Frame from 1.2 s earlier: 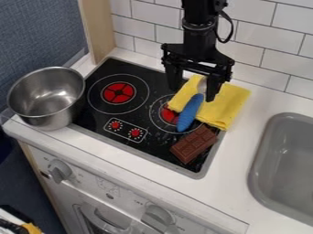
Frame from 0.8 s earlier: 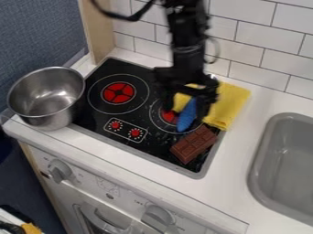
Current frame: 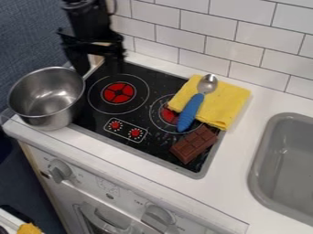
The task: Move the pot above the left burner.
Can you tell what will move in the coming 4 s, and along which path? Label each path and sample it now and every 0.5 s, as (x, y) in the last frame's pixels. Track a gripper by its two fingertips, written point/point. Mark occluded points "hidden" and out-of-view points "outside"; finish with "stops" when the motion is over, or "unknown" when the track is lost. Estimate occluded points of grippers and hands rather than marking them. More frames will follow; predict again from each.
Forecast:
steel pot: (46, 98) (46, 98) (47, 99) (47, 99) (57, 86) (85, 58) (107, 57) (113, 58) (120, 60)
black robot gripper: (83, 74)/(116, 74) (62, 86)/(95, 93) (70, 104)/(98, 118) (72, 108)/(90, 121) (84, 93)/(92, 99) (114, 65)/(120, 70) (130, 61)/(139, 65) (131, 60)/(150, 64) (132, 58)/(160, 63)

